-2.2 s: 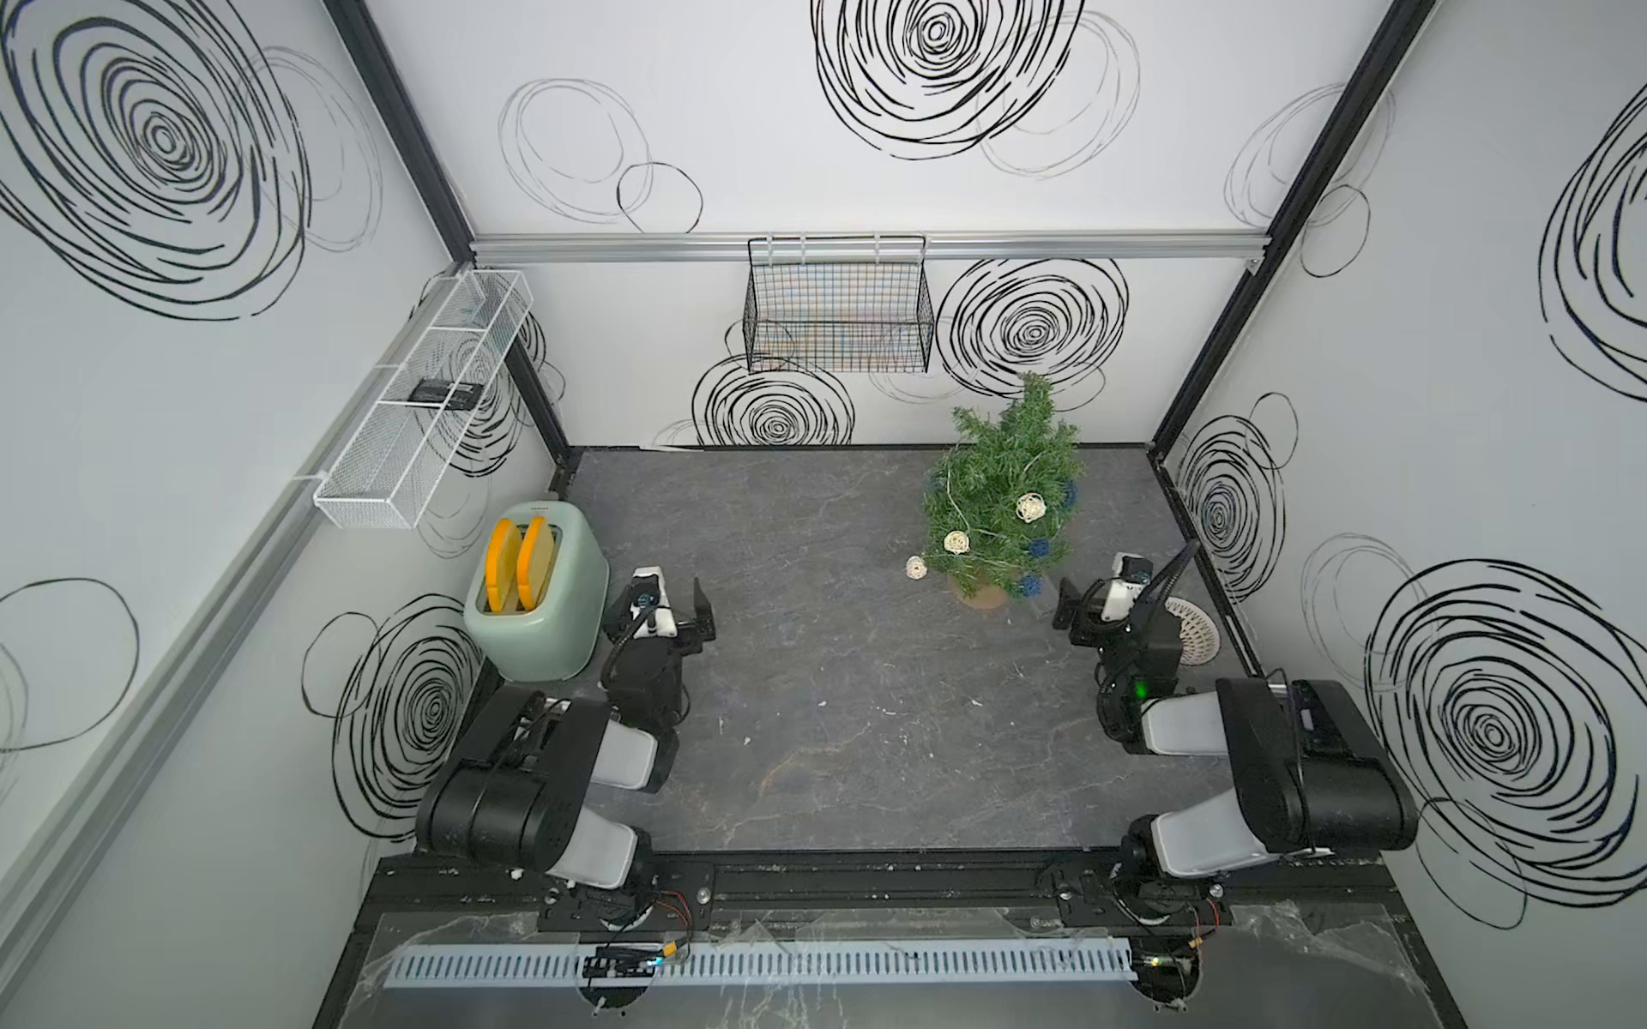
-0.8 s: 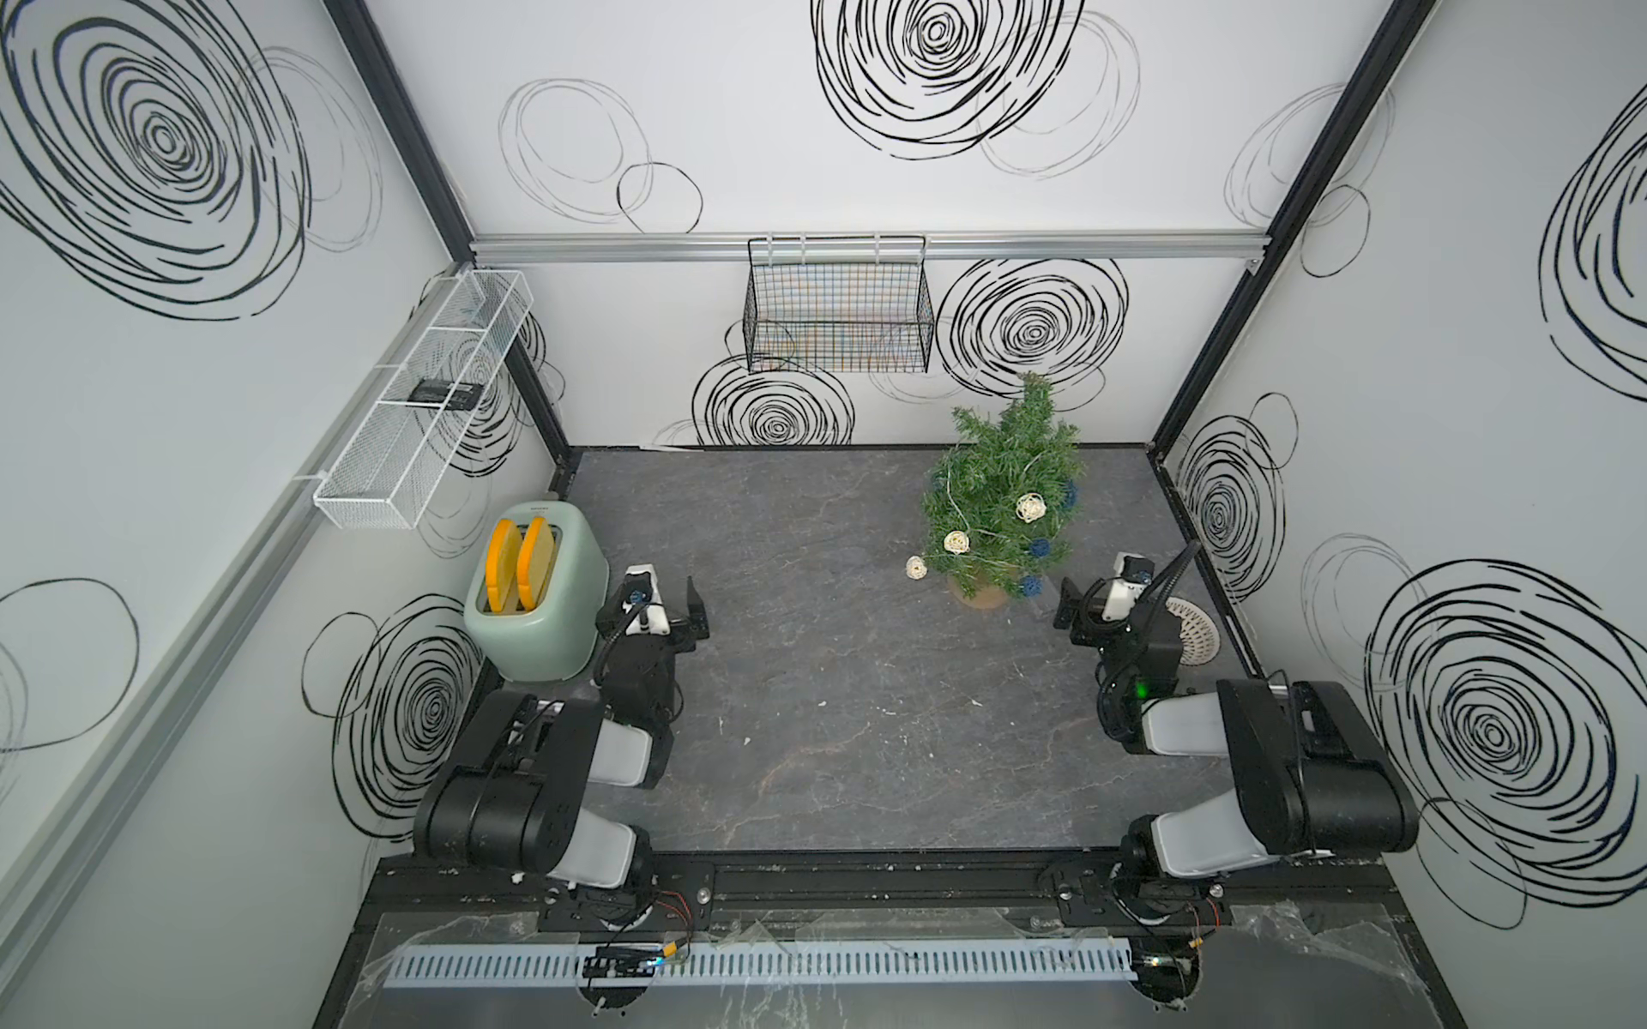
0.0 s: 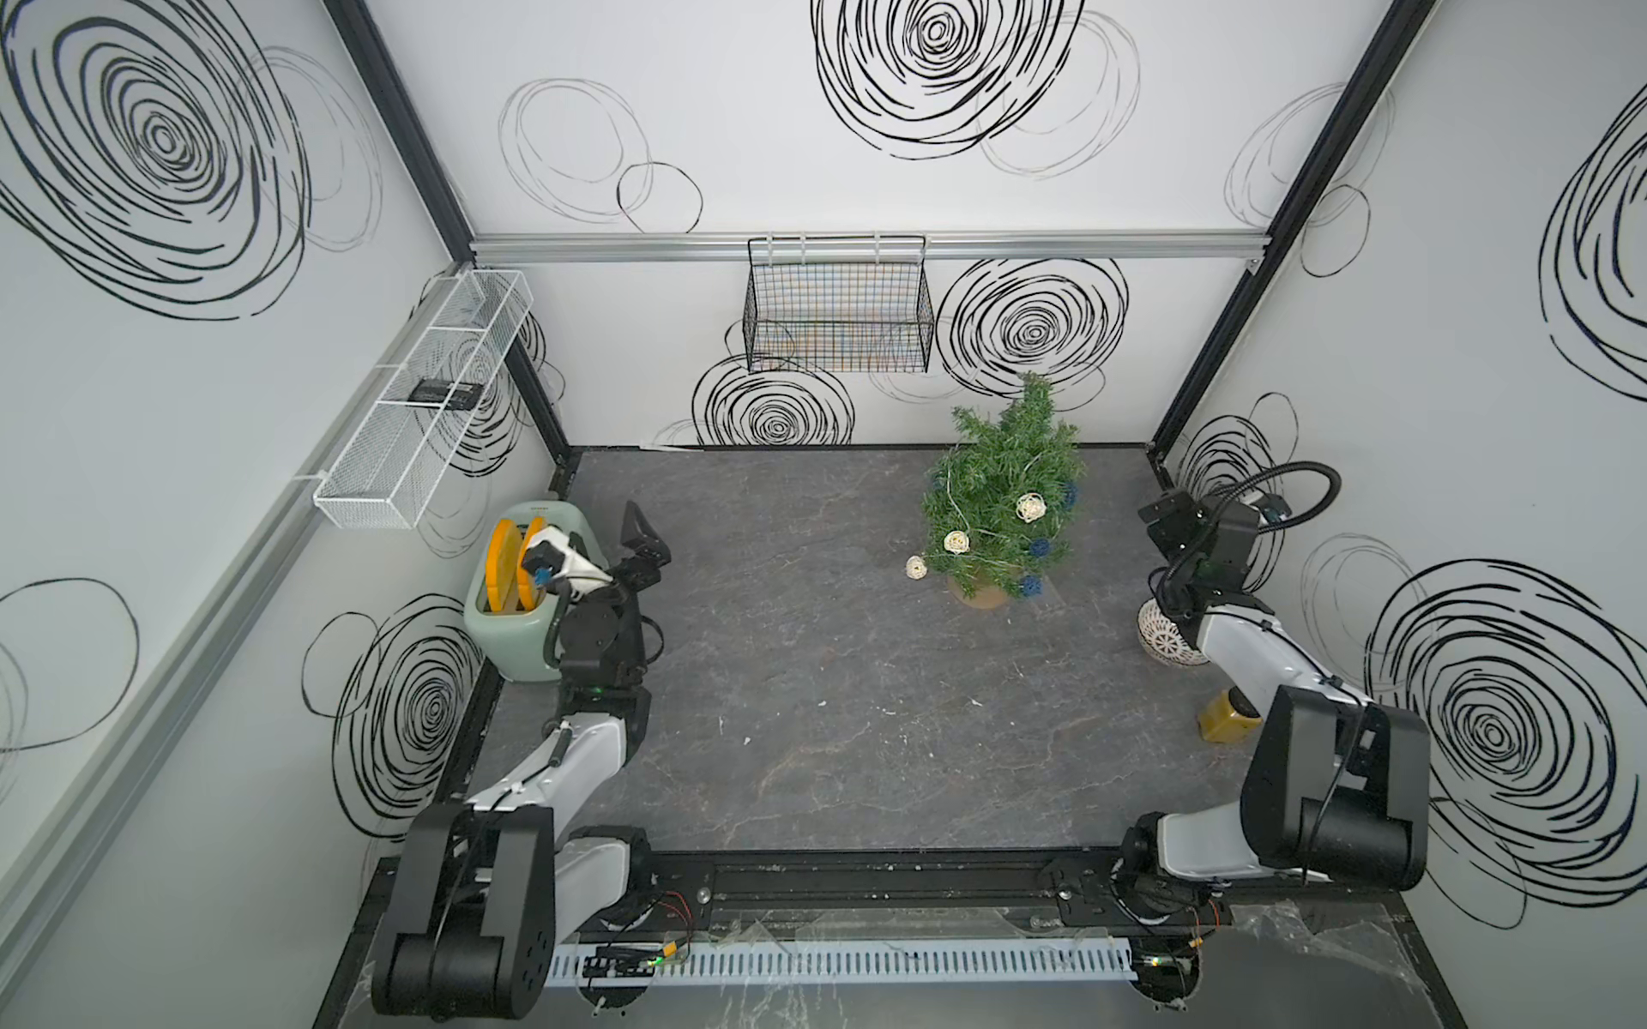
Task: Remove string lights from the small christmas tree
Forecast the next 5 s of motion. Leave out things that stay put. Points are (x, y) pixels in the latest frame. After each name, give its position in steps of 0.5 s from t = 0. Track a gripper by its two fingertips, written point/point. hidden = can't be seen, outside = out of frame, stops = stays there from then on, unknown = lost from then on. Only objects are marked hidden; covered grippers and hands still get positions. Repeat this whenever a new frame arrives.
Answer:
small green christmas tree: (1001, 502) (1001, 502) (999, 502) (994, 503) (960, 523) (898, 540) (887, 543) stops
string lights with white and blue balls: (998, 538) (998, 538) (997, 538) (990, 539) (937, 559) (865, 571) (855, 573) stops
robot's left gripper: (579, 531)/(632, 503) (616, 507)/(641, 485) (646, 471)/(682, 465) (712, 508)/(750, 501) (729, 581)/(773, 563) (690, 593)/(734, 573) (702, 588)/(748, 575) (781, 567)/(830, 572) (737, 557)/(785, 552) (735, 569)/(779, 569) (734, 581)/(778, 579)
robot's right gripper: (1166, 493)/(1201, 543) (1109, 477)/(1128, 515) (1024, 485)/(1039, 511) (992, 503)/(1005, 525) (941, 544)/(955, 561) (878, 576)/(894, 588) (890, 570)/(910, 588) (972, 513)/(994, 538) (979, 513)/(999, 529) (891, 535)/(902, 547) (863, 576)/(870, 583)

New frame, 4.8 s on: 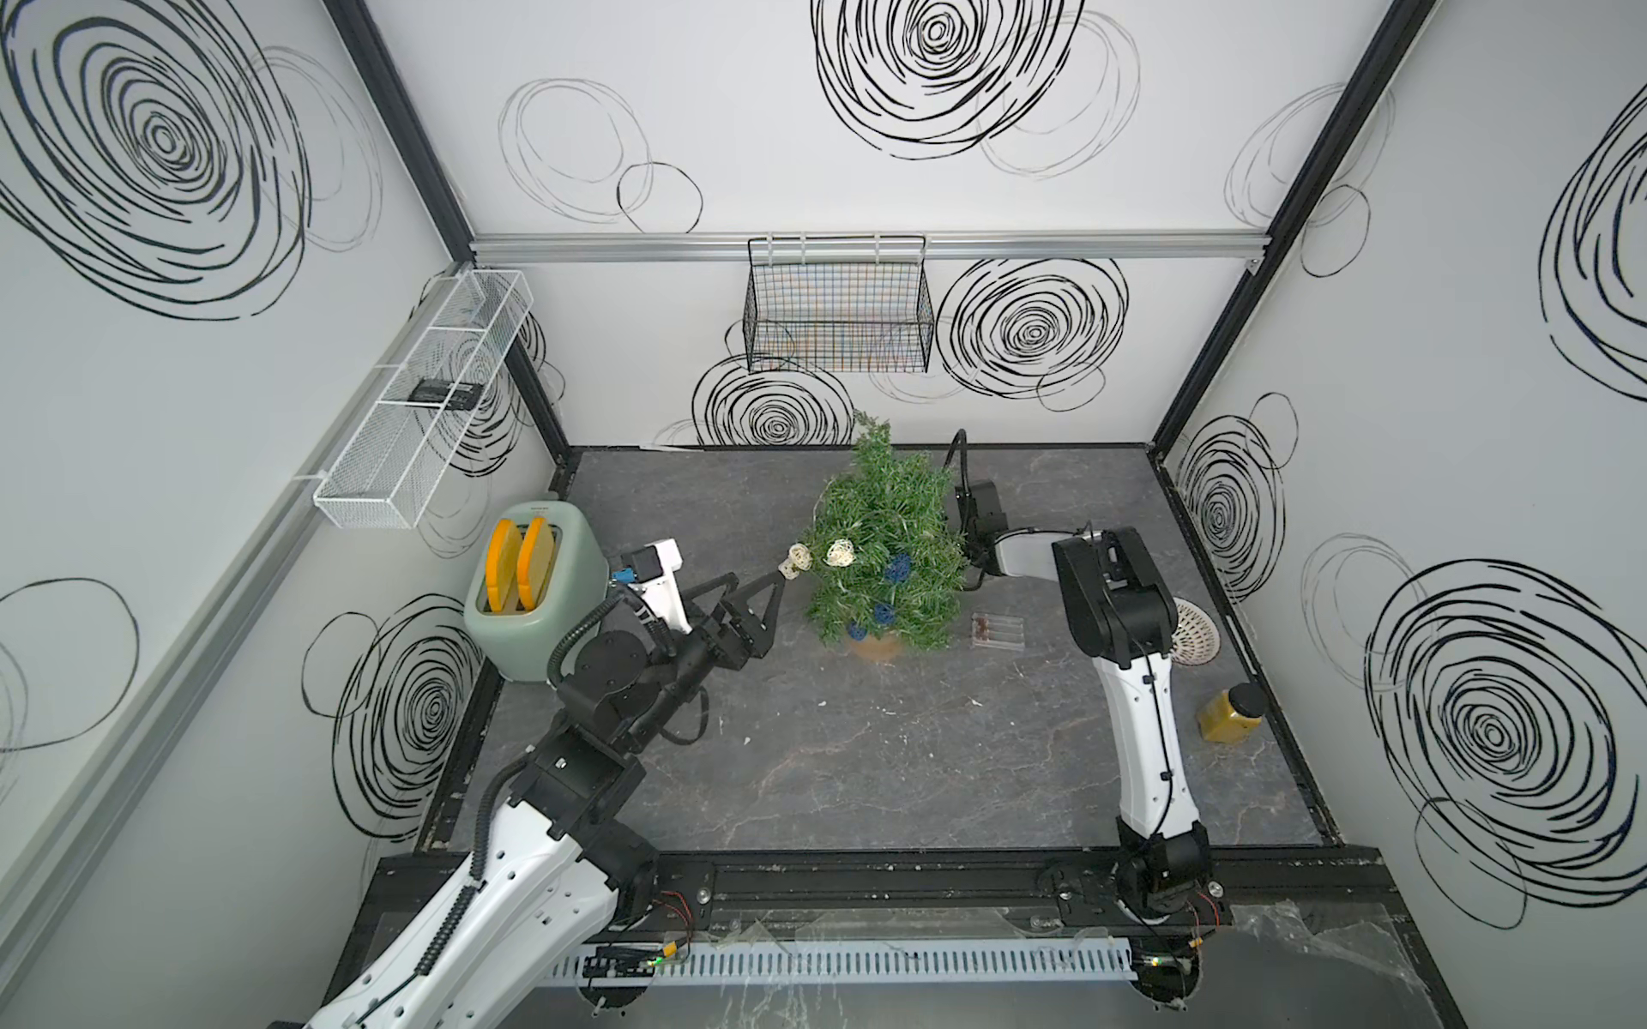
small green christmas tree: (885, 543) (883, 566) (881, 583) stops
string lights with white and blue balls: (854, 574) (852, 594) (848, 612) (847, 620) (847, 620) (847, 620) (849, 617) (860, 609) (875, 609) stops
robot's left gripper: (735, 574)/(779, 573) (728, 582)/(772, 580) (725, 588)/(768, 587) (785, 596)/(834, 608) (808, 588)/(845, 599) (807, 590)/(841, 599) (824, 595)/(829, 596) (837, 557)/(837, 557) (884, 556)/(884, 556) (899, 564)/(899, 564) (892, 561)/(902, 567)
robot's right gripper: (869, 556)/(878, 566) (857, 602)/(863, 607) (875, 615)/(887, 623) (956, 545)/(977, 564) (955, 538)/(978, 556) (959, 534)/(982, 552) (962, 530)/(986, 548) (965, 526)/(989, 544) (976, 515)/(1003, 512) (933, 588)/(952, 550) (912, 575)/(913, 572)

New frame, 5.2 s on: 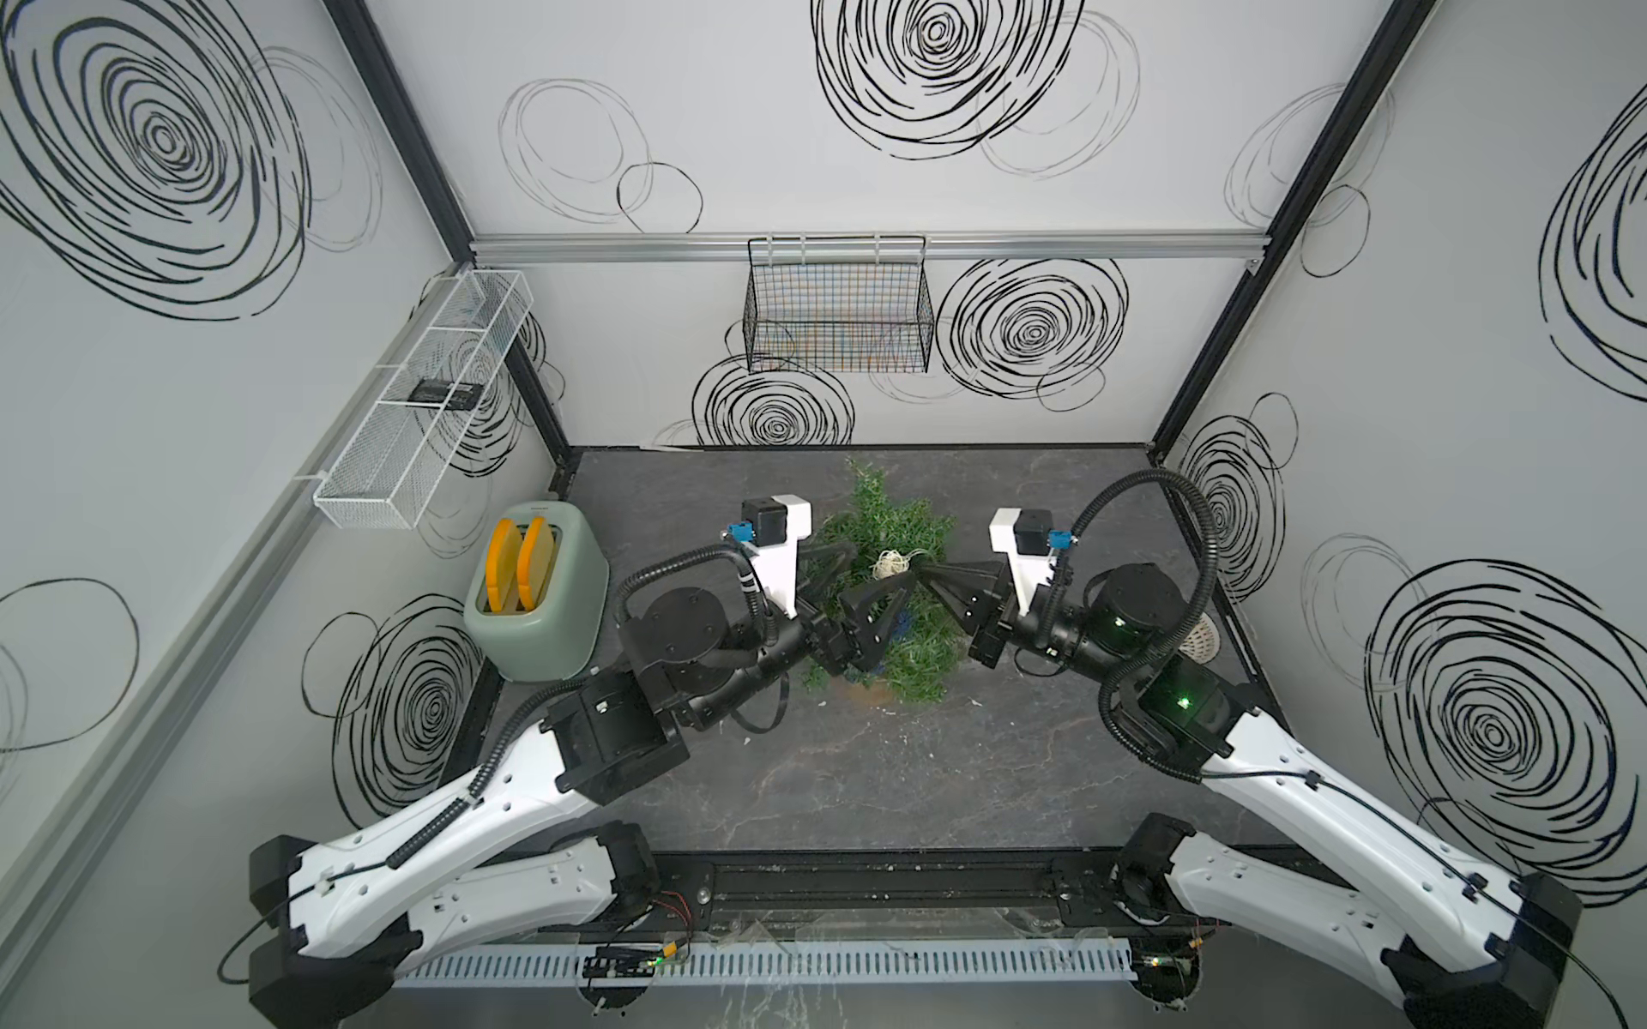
string lights with white and blue balls: (880, 610) (929, 584) (954, 552) (946, 527) (929, 508) (908, 491) (870, 473) (844, 466) (839, 471) (832, 469) (823, 465)
robot's left gripper: (855, 544)/(912, 576) (792, 545)/(850, 573) (731, 526)/(792, 541) (713, 516)/(767, 515) (719, 514)/(771, 514) (721, 486)/(776, 485) (744, 432)/(791, 437) (800, 433)/(846, 442) (820, 412)/(866, 419) (820, 380)/(844, 382) (800, 352)/(810, 352)
robot's right gripper: (918, 574)/(919, 571) (994, 513)/(997, 511) (1066, 440)/(1068, 440) (1035, 379)/(1037, 379) (1018, 334)/(1020, 333) (967, 331)/(969, 330) (879, 305)/(880, 305) (841, 299)/(842, 299) (831, 309)/(831, 308) (834, 319)/(835, 318) (848, 340)/(849, 339)

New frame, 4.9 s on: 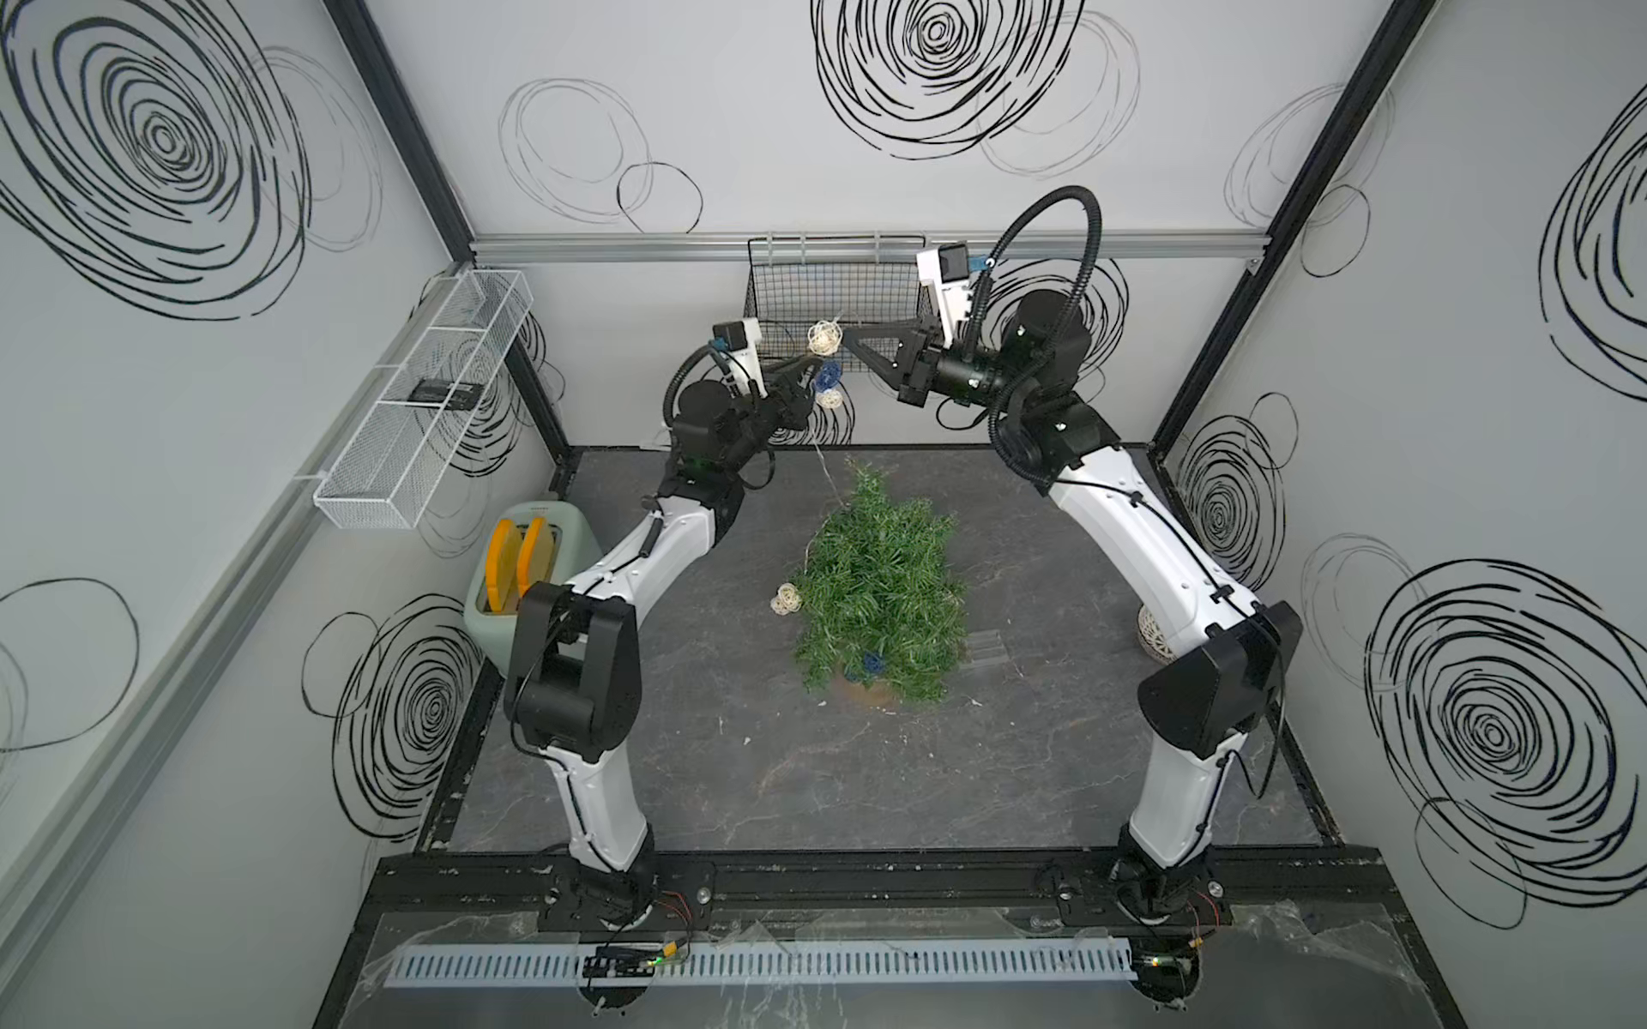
string lights with white and blue balls: (826, 463) (808, 471) (773, 492) (756, 514) (738, 554) (779, 637) (848, 699) (890, 709) (892, 702) (904, 700) (915, 676)
robot's left gripper: (808, 356)/(821, 356) (783, 354)/(783, 354) (751, 346)/(751, 346) (707, 336)/(707, 336) (691, 372)/(691, 372) (759, 487)/(760, 487) (891, 604)/(891, 604) (921, 590)/(921, 590) (934, 576)/(934, 576) (946, 575)/(952, 581) (861, 554)/(918, 607)
robot's right gripper: (846, 335)/(847, 334) (851, 349)/(853, 347) (864, 369)/(890, 366) (936, 388)/(966, 382) (965, 442)/(991, 429) (923, 571)/(944, 531) (856, 738)/(871, 657) (859, 763)/(870, 683) (857, 744)/(868, 679) (867, 710)/(868, 703) (892, 675)/(893, 672)

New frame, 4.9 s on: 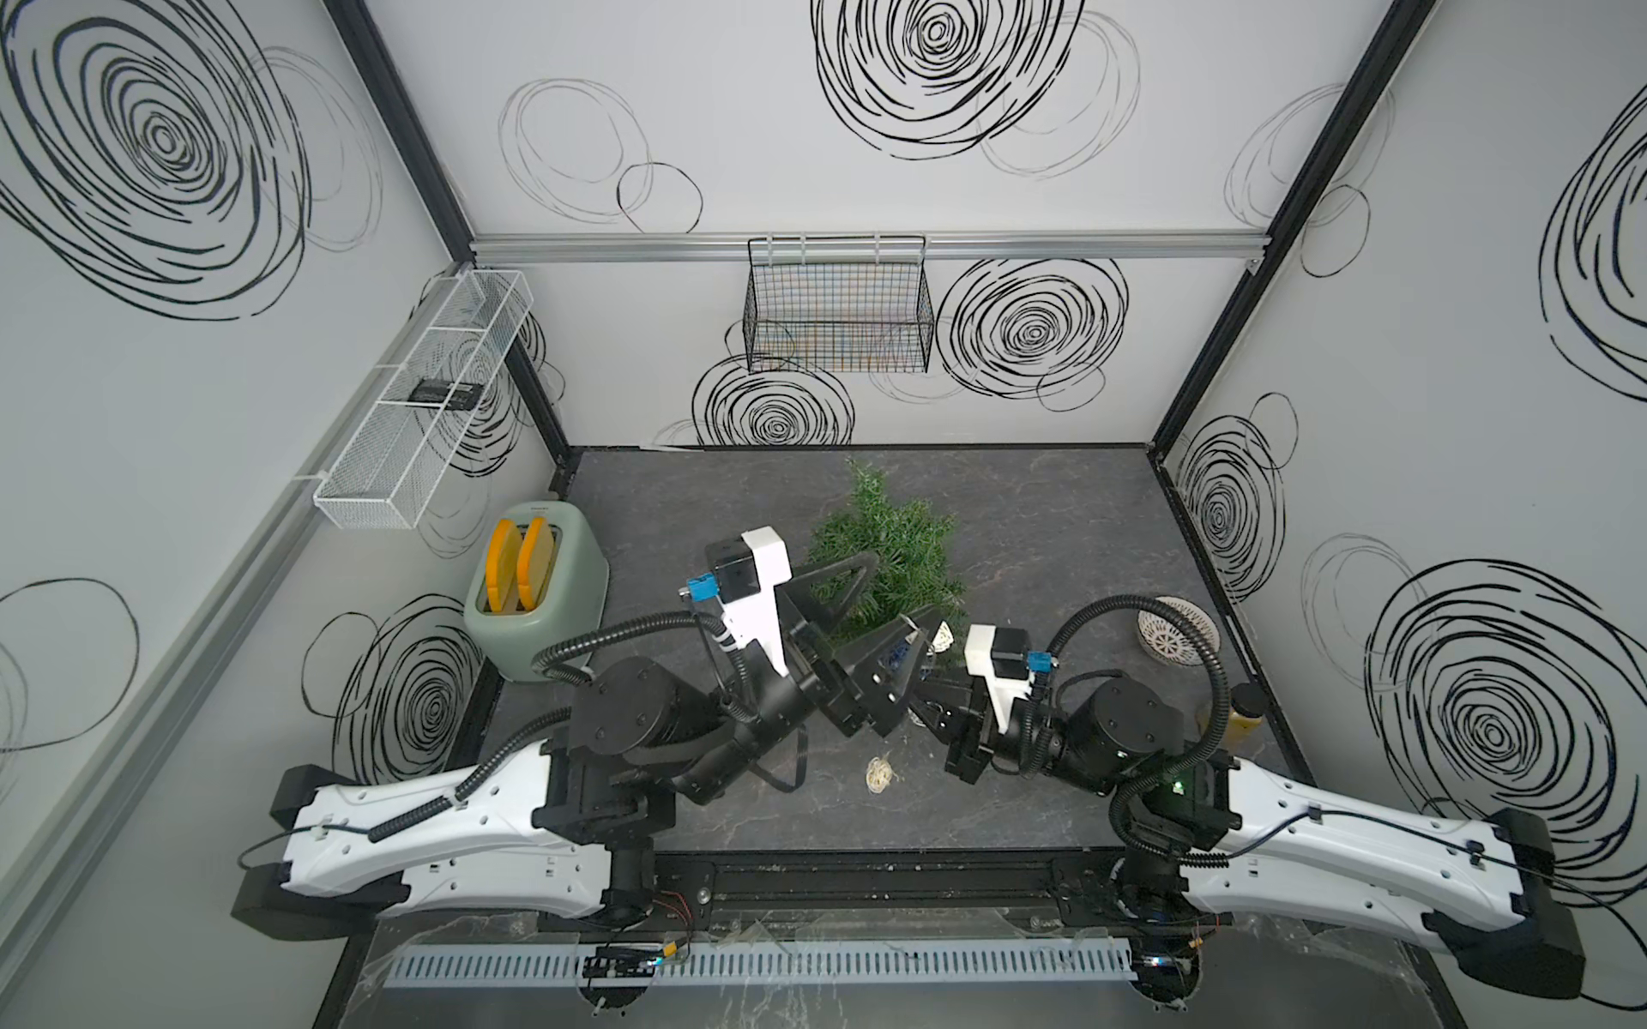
string lights with white and blue balls: (908, 684) (957, 620) (1034, 522) (1109, 491) (1132, 481) (1130, 448) (1074, 407) (998, 363) (939, 365) (926, 368) (888, 381)
robot's left gripper: (877, 555)/(935, 609) (776, 557)/(830, 601) (732, 566)/(790, 602) (708, 565)/(767, 595) (698, 566)/(757, 594) (691, 564)/(753, 591) (667, 520)/(745, 530) (672, 426)/(727, 419) (800, 411)/(851, 432) (841, 419)/(884, 446) (866, 394)/(908, 426)
robot's right gripper: (885, 682)/(886, 679) (989, 571)/(991, 569) (1089, 419)/(1093, 419) (1191, 392)/(1195, 392) (1259, 361)/(1263, 362) (1269, 324)/(1272, 326) (1169, 261)/(1172, 262) (1040, 218)/(1042, 218) (963, 235)/(965, 235) (937, 239)/(938, 239) (893, 255)/(895, 255)

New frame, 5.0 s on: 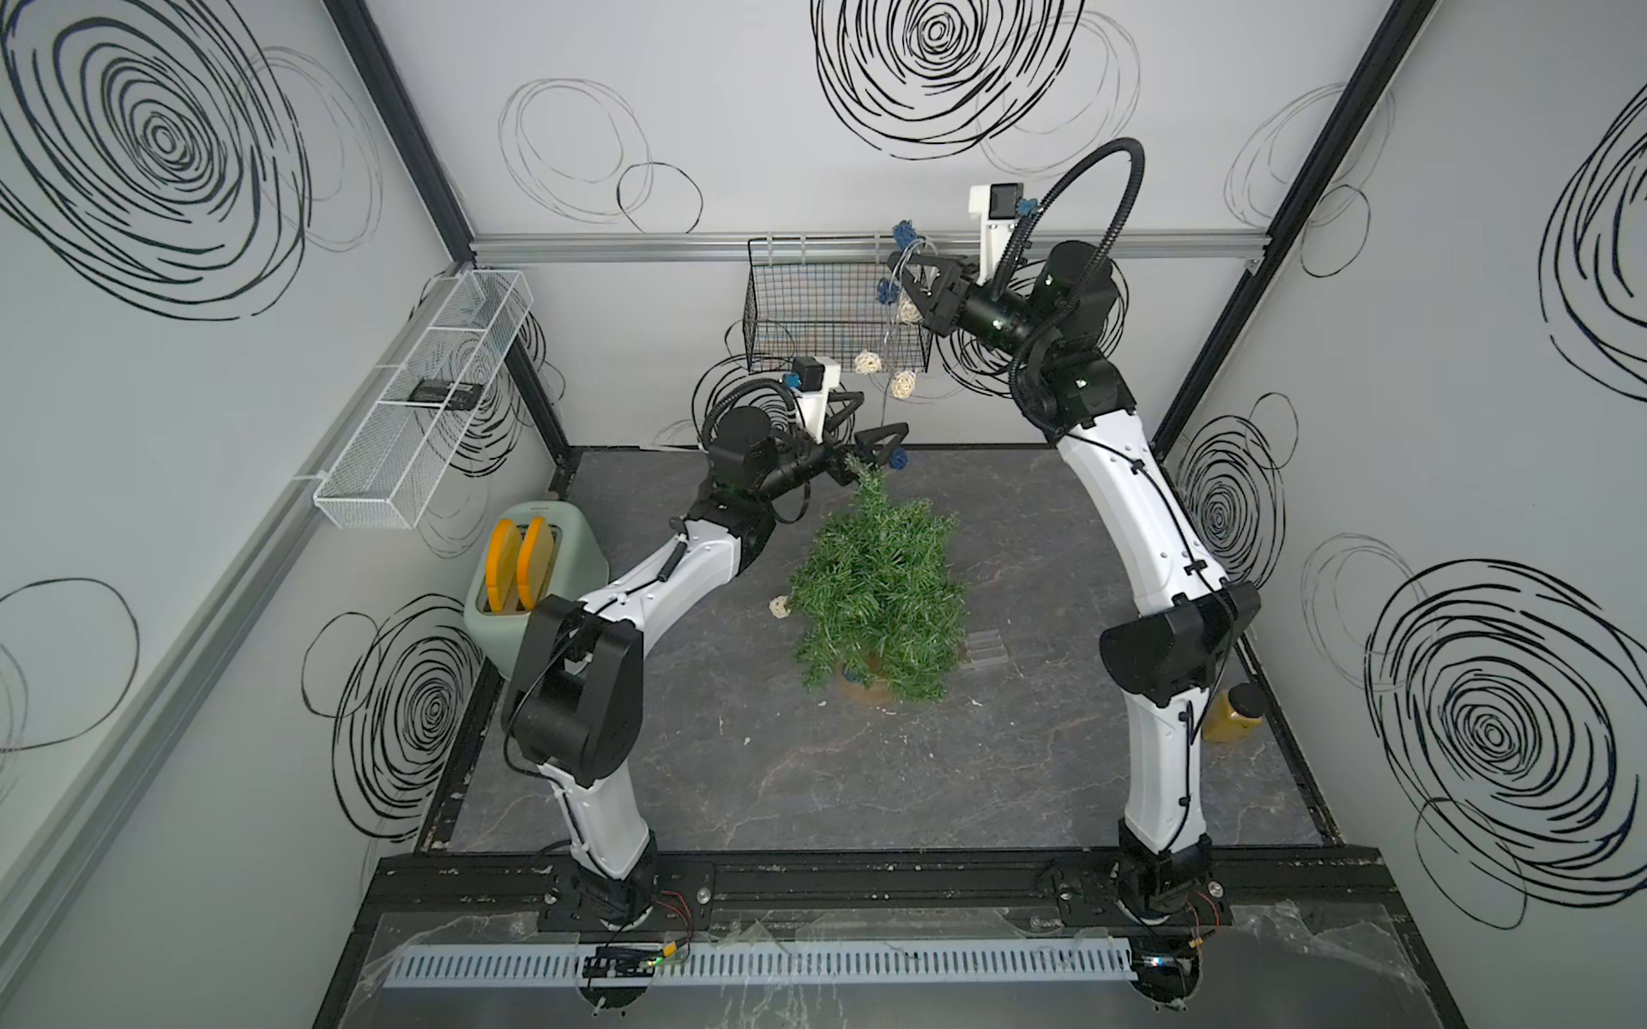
string lights with white and blue balls: (888, 381) (866, 389) (858, 410) (828, 427) (806, 419) (788, 435) (764, 488) (763, 602) (758, 654) (780, 605) (800, 558)
robot's left gripper: (866, 394)/(908, 426) (844, 377)/(886, 400) (816, 371)/(852, 386) (776, 342)/(800, 348) (715, 321)/(735, 323) (684, 323)/(704, 326) (641, 356)/(662, 359) (635, 437)/(655, 443) (663, 509)/(679, 516) (710, 399)/(730, 407) (757, 323)/(779, 334)
robot's right gripper: (893, 256)/(895, 255) (872, 280)/(874, 279) (891, 285)/(892, 284) (887, 332)/(889, 331) (885, 332)/(886, 331) (866, 303)/(866, 301) (819, 393)/(819, 390) (823, 621)/(823, 617) (807, 719)/(807, 715) (808, 679)/(809, 676) (820, 643)/(821, 639)

